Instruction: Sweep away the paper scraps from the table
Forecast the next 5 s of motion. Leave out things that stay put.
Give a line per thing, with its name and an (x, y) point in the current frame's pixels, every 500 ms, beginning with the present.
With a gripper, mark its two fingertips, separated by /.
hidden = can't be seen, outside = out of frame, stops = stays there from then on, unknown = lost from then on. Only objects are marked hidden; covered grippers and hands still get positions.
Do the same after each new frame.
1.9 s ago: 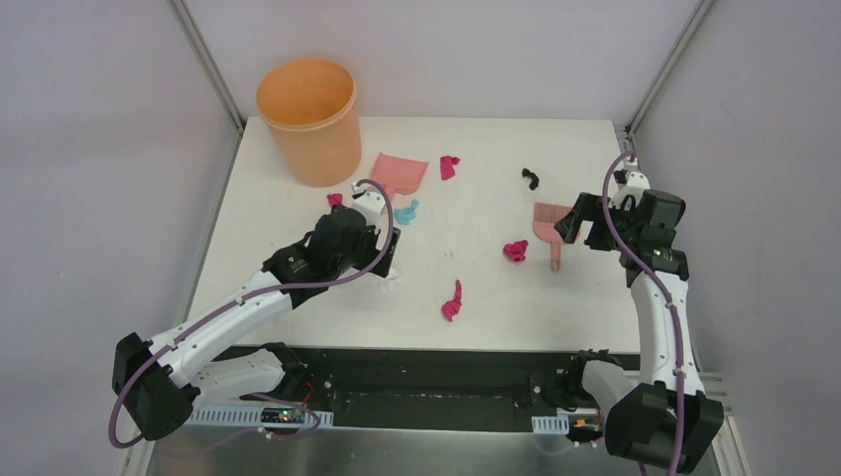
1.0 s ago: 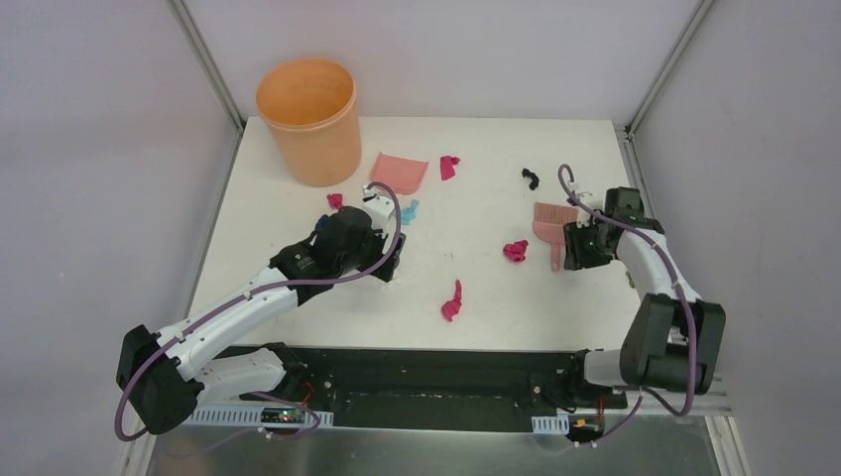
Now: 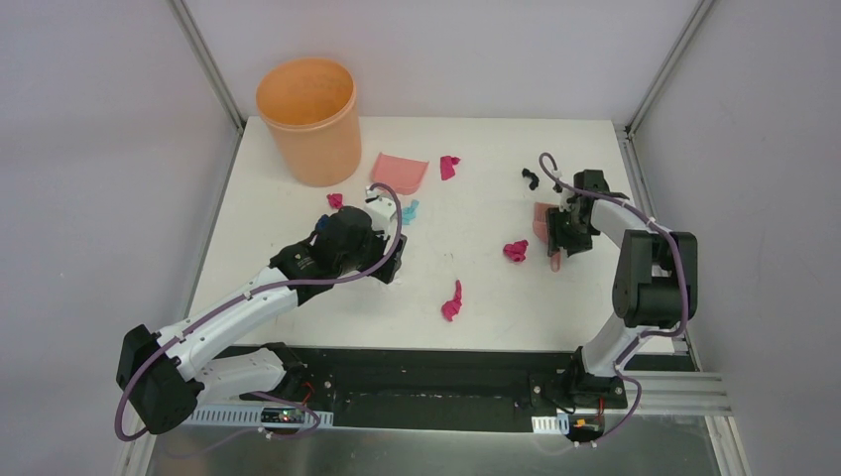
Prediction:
pink hand brush: (553, 229) (552, 218) (520, 230) (490, 250) (476, 258) (459, 244) (465, 234) (470, 236) (471, 233) stops
robot's left gripper: (373, 246)/(400, 262) (370, 246)/(400, 263) (415, 241)/(441, 252) (457, 251)/(478, 248) (478, 258)/(479, 257) (448, 247)/(449, 247) (456, 236)/(456, 236) (461, 239)/(461, 239) (460, 233)/(460, 233) stops
robot's right gripper: (550, 253)/(567, 253) (559, 256)/(566, 255) (531, 249)/(536, 245) (511, 283)/(514, 277) (511, 280)/(516, 272) (515, 247)/(524, 240) (513, 255)/(513, 251) (516, 250)/(516, 246) (518, 249)/(517, 247) (517, 255)/(517, 252) (515, 257)/(515, 257)

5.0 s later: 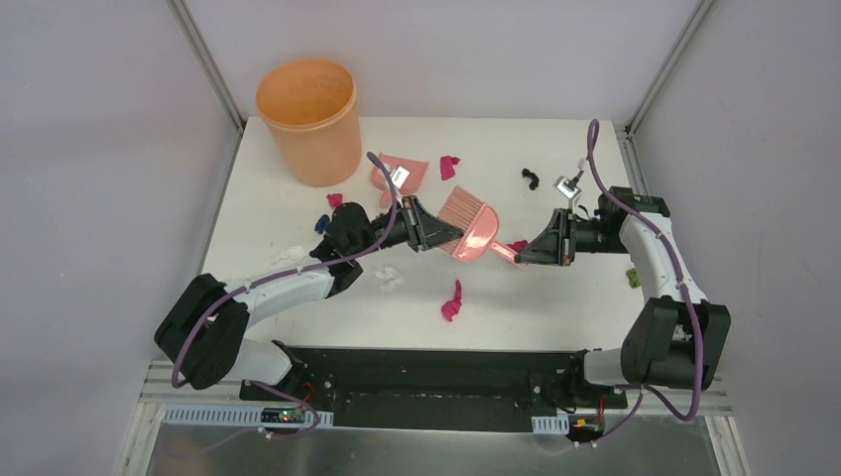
pink hand brush: (473, 226) (463, 291) (449, 315) (441, 316) (443, 319) (448, 312) (449, 307) (451, 306) (454, 304) (461, 293) (467, 282)
robot's left gripper: (461, 229)/(463, 230) (427, 241)/(441, 259) (439, 271)/(444, 286) (447, 286)/(449, 297) (448, 300)/(449, 302) (451, 288)/(451, 290) (453, 284)/(453, 286) (454, 283)/(454, 285) (455, 282)/(455, 283) (456, 282)/(456, 283) (432, 253)/(444, 263)
robot's right gripper: (515, 257)/(515, 257) (508, 295)/(508, 295) (499, 307)/(499, 306) (490, 300)/(490, 299) (491, 300)/(491, 299) (494, 277)/(498, 266) (495, 288)/(497, 274) (495, 287)/(495, 279) (494, 291)/(494, 284) (493, 287)/(493, 285) (502, 274)/(502, 274)

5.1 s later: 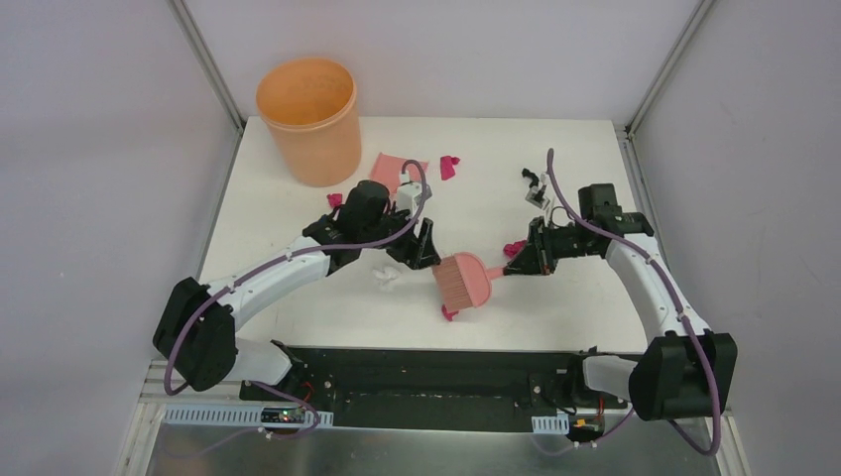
pink hand brush: (468, 280) (493, 249) (508, 231) (510, 233) (510, 235) (507, 239) (498, 251) (474, 272) (499, 250) (545, 212) hidden
pink dustpan: (397, 178) (397, 178) (397, 178) (397, 178) (403, 176) (415, 180) (406, 225) (394, 228) (393, 225) (410, 238) (425, 252)
elongated magenta paper scrap: (452, 304) (452, 304) (452, 304) (452, 304) (452, 304) (452, 304) (452, 304) (458, 291) (471, 262) (474, 246) (474, 246)
robot's left gripper: (423, 246)/(440, 257) (395, 204)/(417, 213) (380, 196)/(403, 205) (380, 203)/(397, 208) (385, 209)/(392, 211) (393, 206)/(401, 210) (374, 263)/(382, 268) (357, 260)/(365, 264) (357, 261)/(366, 266) (378, 272)/(386, 277) (386, 279)/(393, 284)
robot's right gripper: (504, 270)/(504, 270) (521, 245)/(522, 244) (536, 235)/(537, 234) (536, 236)/(538, 236) (536, 238)/(537, 237) (535, 239)/(536, 239) (531, 248)/(532, 247) (494, 271)/(494, 271) (515, 228)/(516, 227) (618, 211)/(619, 211) (688, 238)/(690, 238)

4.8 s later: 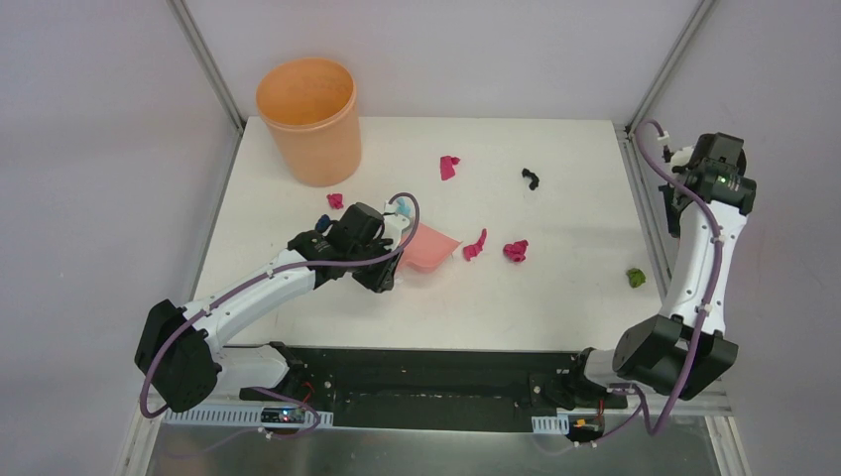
pink hand brush: hidden (658, 246) (591, 243) (575, 202) (557, 175) (536, 175) (509, 206) (487, 234) (483, 234) (494, 226) (488, 243)
pink dustpan: (424, 250) (427, 256) (431, 255) (433, 257) (432, 265) (429, 286) (440, 283) (451, 279) stops
elongated magenta paper scrap: (474, 246) (474, 246) (474, 246) (465, 246) (458, 246) (457, 247) (460, 250) (459, 271) (456, 283) stops
crumpled magenta paper ball: (515, 250) (515, 250) (515, 250) (489, 254) (471, 257) (471, 258) (471, 257) (468, 268) (465, 274) (460, 275) (459, 280)
green paper scrap: (635, 277) (635, 277) (579, 267) (524, 261) (489, 258) (489, 258) (489, 258) (483, 269) (479, 274) (474, 272) hidden
black paper scrap: (531, 178) (531, 178) (531, 178) (531, 178) (530, 179) (527, 182) (500, 216) hidden hidden (464, 268) hidden
robot's left gripper: (386, 279)/(393, 284) (390, 285)/(396, 290) (393, 285)/(399, 291) (395, 286)/(401, 291) (393, 288)/(399, 293) (391, 304)/(398, 311) (396, 304)/(403, 311) (410, 303)/(417, 310) (412, 305)/(418, 311) (406, 303)/(412, 310) (405, 303)/(411, 311)
robot's right gripper: (687, 235)/(689, 235) (661, 244)/(662, 243) (592, 228)/(594, 228) (561, 209)/(562, 209) (575, 148)/(576, 147) (536, 161)/(537, 160) (515, 200)/(517, 199) (484, 225)/(485, 225) (490, 228)/(492, 227) (518, 208)/(520, 207) (499, 231)/(500, 230)

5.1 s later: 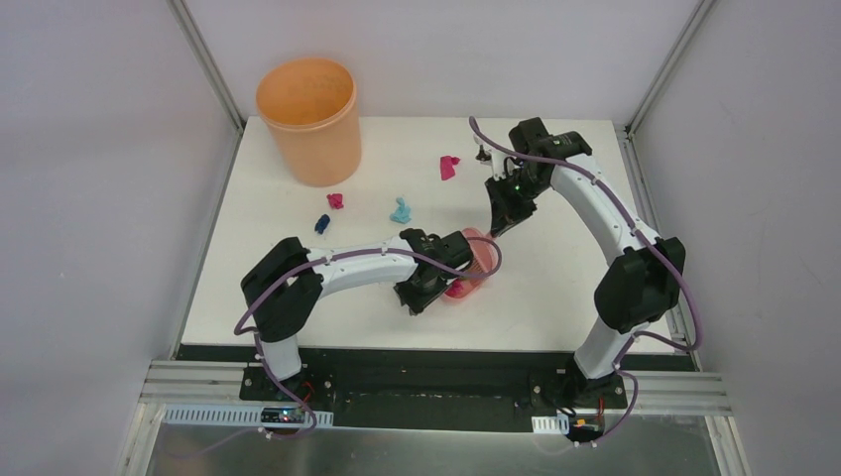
pink hand brush: (481, 247) (498, 233) (519, 240) (504, 252) (489, 263) stops
pink dustpan: (455, 279) (455, 279) (443, 238) (432, 173) (387, 114) (338, 97) (300, 83) (267, 74) (257, 68) (269, 67) (274, 66)
elongated magenta paper scrap: (453, 288) (451, 289) (442, 252) (430, 188) (391, 129) (346, 109) (325, 97) hidden (249, 81) (270, 77) (275, 71)
crumpled magenta paper ball: (460, 281) (458, 282) (447, 245) (434, 180) (395, 123) (347, 103) (325, 92) hidden (259, 83) (279, 83) (284, 82)
green paper scrap: hidden (464, 275) (452, 236) (437, 168) (393, 108) (343, 91) (319, 82) hidden (273, 68) (293, 75) hidden
black paper scrap: hidden hidden (440, 222) (428, 171) hidden hidden hidden (250, 80) (247, 68) (280, 60) hidden
robot's left gripper: (408, 304)/(413, 312) (407, 306)/(412, 313) (401, 279)/(408, 286) (392, 216)/(400, 221) (359, 163)/(368, 166) (315, 152)/(325, 153) (295, 134)/(305, 135) (267, 132)/(277, 134) (243, 123)/(252, 127) (247, 106)/(252, 113) (249, 108)/(253, 114)
robot's right gripper: (494, 234)/(495, 233) (513, 222)/(514, 222) (557, 227)/(558, 228) (535, 252)/(536, 252) (524, 258)/(525, 259) stops

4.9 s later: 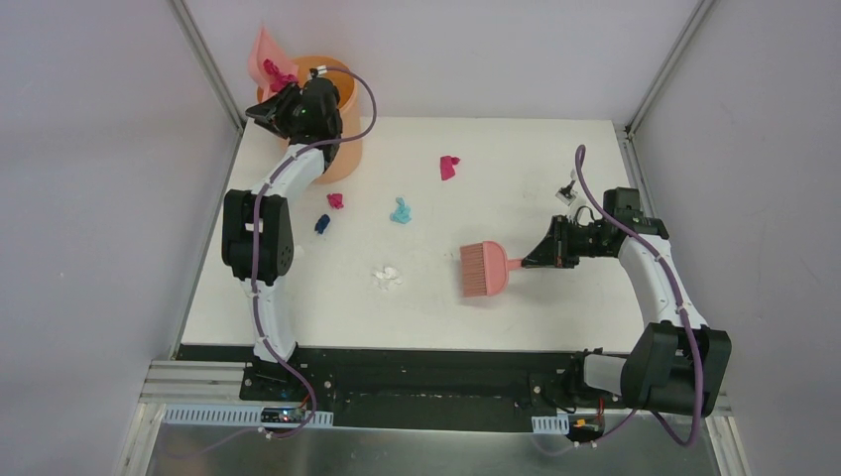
pink hand brush: (489, 268) (490, 268) (490, 270) (490, 270) (490, 269) (492, 263) (545, 229) stops
pink dustpan: (272, 66) (286, 64) (281, 62) (282, 62) (333, 82) (410, 183) (463, 281) (468, 281) stops
elongated magenta paper scrap: (273, 71) (292, 67) hidden hidden hidden hidden hidden hidden hidden hidden hidden
robot's left gripper: (248, 108)/(253, 114) (257, 103)/(261, 110) (252, 103)/(256, 110) (252, 114)/(259, 120) (316, 148)/(326, 152) (382, 233)/(389, 237) (416, 305)/(422, 312) (418, 309)/(426, 318) (422, 303)/(430, 314) stops
robot's right gripper: (523, 263)/(524, 263) (523, 263)/(524, 263) (523, 263)/(524, 263) (523, 264)/(524, 264) (523, 264)/(524, 264) (526, 256)/(526, 256) (578, 232)/(579, 233) stops

